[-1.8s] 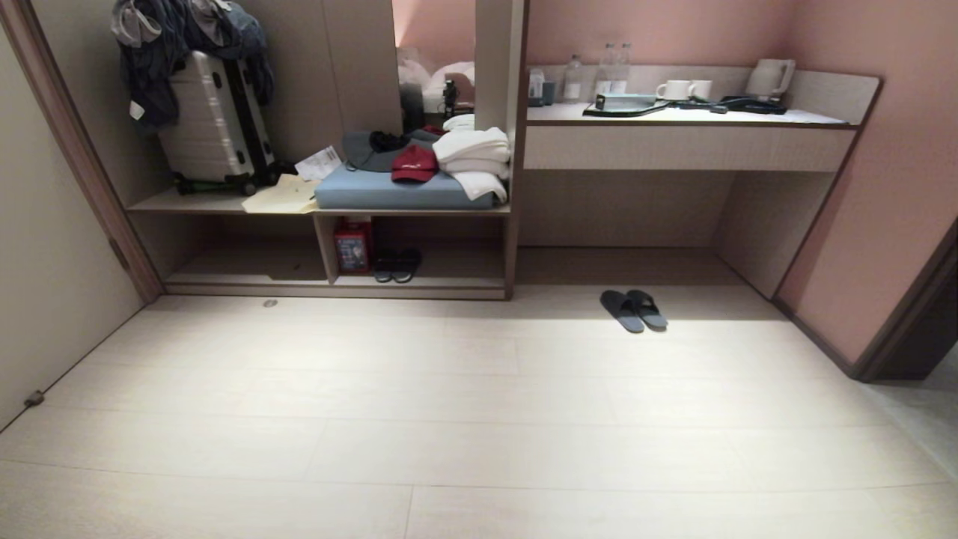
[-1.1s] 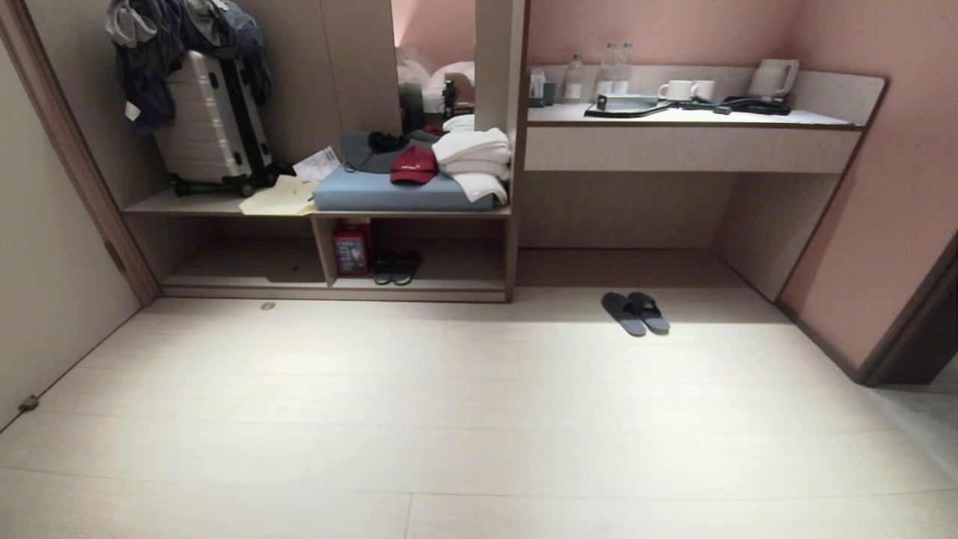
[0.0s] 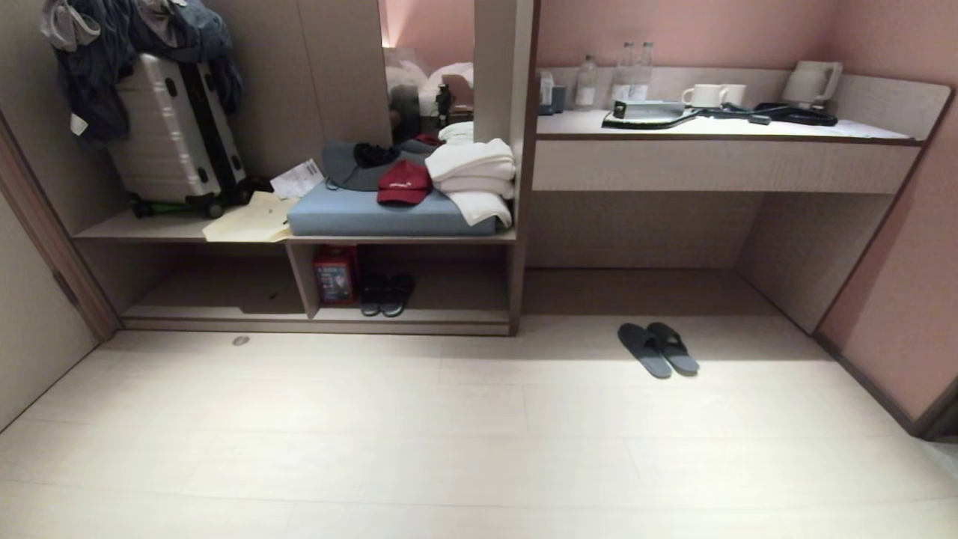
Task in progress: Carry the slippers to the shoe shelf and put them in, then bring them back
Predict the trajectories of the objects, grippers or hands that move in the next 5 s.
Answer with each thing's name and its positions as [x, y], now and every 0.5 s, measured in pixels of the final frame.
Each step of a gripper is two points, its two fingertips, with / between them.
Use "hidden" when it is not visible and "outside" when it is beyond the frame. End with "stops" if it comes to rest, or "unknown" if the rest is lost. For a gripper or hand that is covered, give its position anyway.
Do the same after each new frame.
dark gray slipper: [644, 350] [656, 370] [669, 391] [685, 418] [702, 447] [722, 480] [728, 496] [709, 497] [674, 498] [637, 499] [601, 499]
dark gray slipper: [672, 349] [687, 368] [702, 388] [720, 414] [739, 443] [761, 476] [769, 490] [749, 491] [717, 492] [682, 494] [646, 496]

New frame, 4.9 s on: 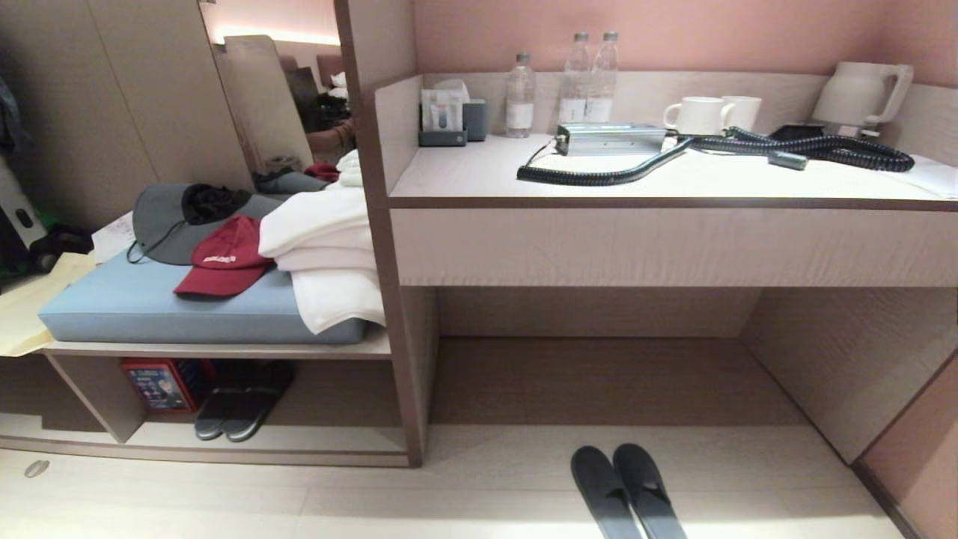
dark gray slipper: [605, 499] [574, 500] [572, 488] [572, 474] [573, 454] [575, 433] [578, 414] [583, 394] [588, 374] [594, 354] [602, 335]
dark gray slipper: [650, 496] [619, 497] [617, 485] [617, 471] [618, 451] [621, 430] [627, 411] [634, 391] [640, 371] [649, 351] [661, 332]

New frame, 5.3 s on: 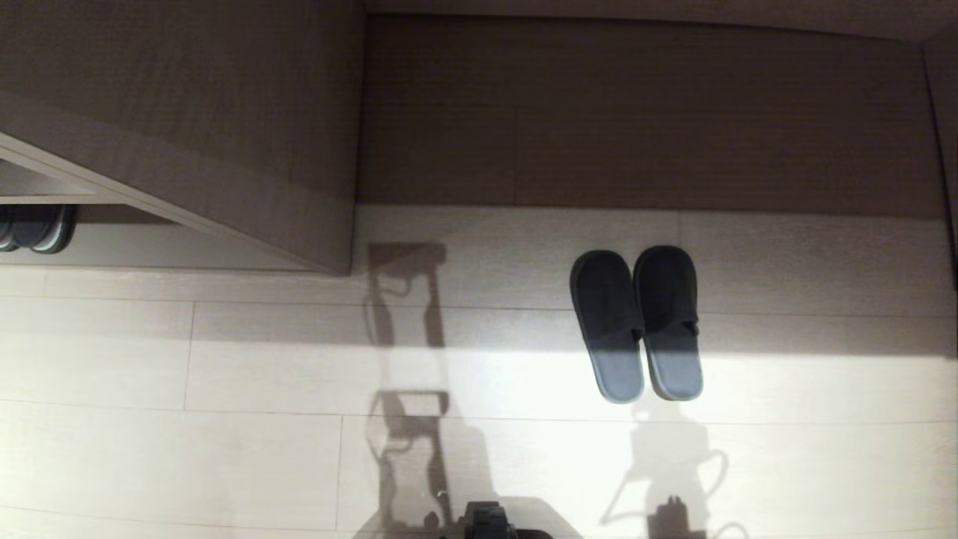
dark gray slipper: [606, 325] [619, 306] [635, 286] [653, 270] [658, 266] stops
dark gray slipper: [668, 322] [687, 303] [711, 283] [737, 266] [743, 261] [744, 260] [745, 260] [745, 260] [745, 258] [743, 249] [741, 248]
robot's right gripper: outside outside outside outside outside outside [781, 343]/[807, 336] [699, 310]/[754, 296] [681, 284]/[747, 271] [671, 257]/[742, 244] [667, 253]/[716, 243]

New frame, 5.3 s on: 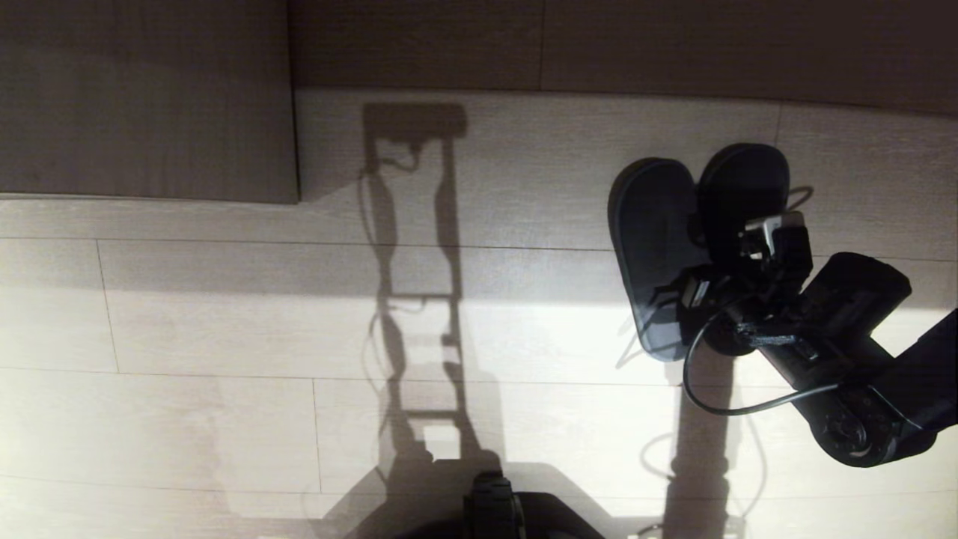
dark gray slipper: [656, 259] [661, 273] [707, 306] [808, 335] hidden [957, 538] [945, 538] stops
dark gray slipper: [741, 247] [737, 261] [789, 293] [889, 318] hidden hidden hidden hidden hidden hidden hidden
robot's right gripper: [668, 249]/[701, 241] [689, 253]/[691, 252] [735, 274]/[738, 273] [813, 305]/[817, 304] outside outside outside outside stops

